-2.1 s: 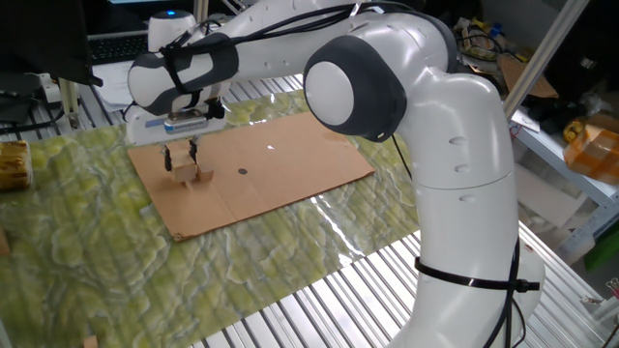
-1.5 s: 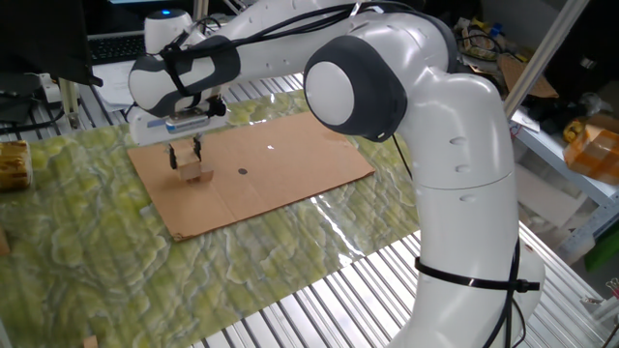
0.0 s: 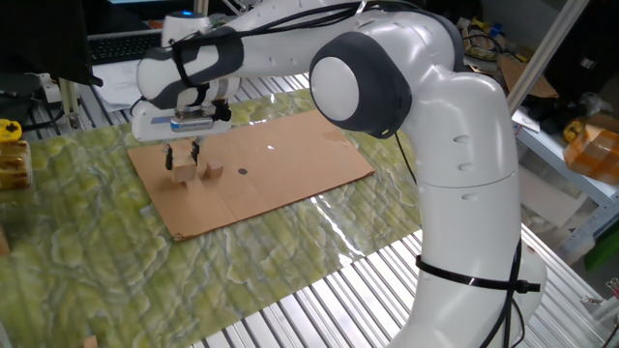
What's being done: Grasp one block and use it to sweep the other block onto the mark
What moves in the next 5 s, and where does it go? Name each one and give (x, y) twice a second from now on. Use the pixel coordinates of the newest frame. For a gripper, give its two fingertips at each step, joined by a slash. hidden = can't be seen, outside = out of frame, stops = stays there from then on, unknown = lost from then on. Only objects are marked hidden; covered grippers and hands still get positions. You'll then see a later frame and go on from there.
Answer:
large wooden block: (184, 169) (192, 166) (201, 162) (205, 161) (205, 161) (200, 160) (198, 158) (202, 155) (206, 152) (203, 153) (195, 156)
gripper: (191, 164)/(172, 167) (195, 163)/(177, 165) (207, 156)/(190, 162) (212, 153)/(195, 161) (210, 156)/(193, 161) (205, 156)/(186, 158) (208, 153)/(189, 154) (215, 148)/(196, 150) (215, 147)/(197, 151) (203, 154)/(184, 156) (203, 154)/(184, 156)

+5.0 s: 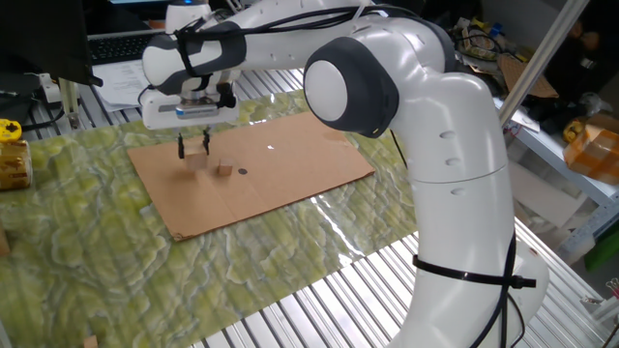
large wooden block: (195, 156) (204, 155) (210, 154) (204, 153) (191, 154) (181, 154) (184, 152) (192, 149) (201, 149) (209, 154) (214, 158)
gripper: (203, 154)/(184, 156) (213, 150)/(195, 155) (217, 147)/(201, 155) (211, 147)/(193, 153) (188, 150)/(169, 155) (187, 150)/(168, 154) (192, 149)/(173, 151) (201, 147)/(182, 148) (210, 147)/(191, 149) (213, 152)/(196, 155) (225, 154)/(208, 158)

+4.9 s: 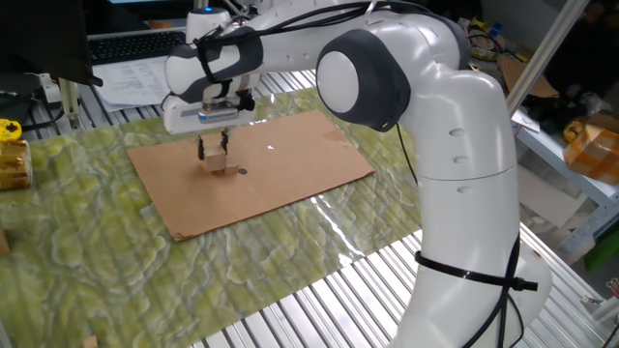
large wooden block: (215, 158) (210, 161) (209, 162) (217, 160) (222, 157) (220, 154) (218, 150) (220, 145) (228, 144) stops
gripper: (222, 154)/(205, 157) (223, 155)/(205, 159) (214, 158)/(197, 162) (227, 155)/(210, 160) (229, 153)/(212, 159) (229, 154)/(212, 159) (226, 147)/(208, 151) (225, 140)/(208, 145) (236, 139)/(220, 145) stops

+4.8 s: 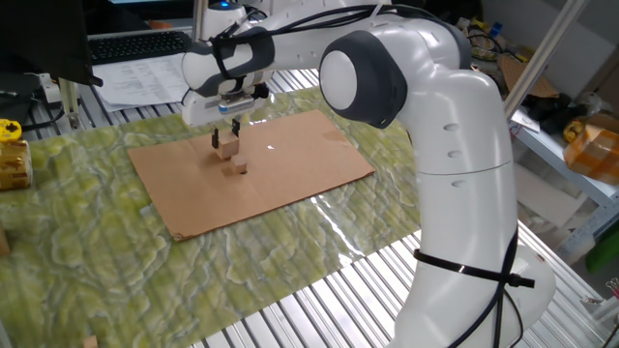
large wooden block: (227, 145) (228, 148) (228, 150) (228, 151) (229, 151) (229, 151) (229, 151) (226, 151) (221, 151) (222, 157) (223, 157)
gripper: (233, 141)/(218, 146) (234, 144)/(219, 149) (234, 145)/(219, 150) (235, 146)/(220, 152) (236, 146)/(221, 152) (236, 146)/(222, 153) (237, 146)/(222, 153) (230, 143)/(215, 148) (221, 135)/(205, 139) (227, 153)/(210, 157) (229, 154)/(212, 159)

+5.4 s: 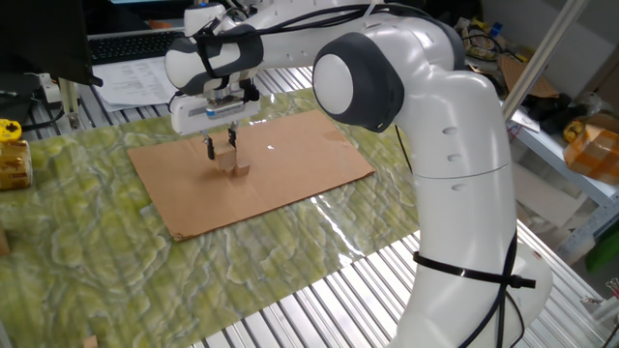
large wooden block: (225, 157) (220, 158) (214, 159) (206, 158) (199, 154) (194, 149) stops
gripper: (231, 152)/(214, 157) (229, 153)/(212, 157) (217, 156)/(199, 159) (215, 157)/(197, 160) (203, 148)/(185, 151) (199, 143)/(181, 147) (199, 143)/(181, 147) (199, 143)/(181, 147) (207, 140)/(173, 147) (211, 131)/(177, 138) (223, 120)/(189, 127)

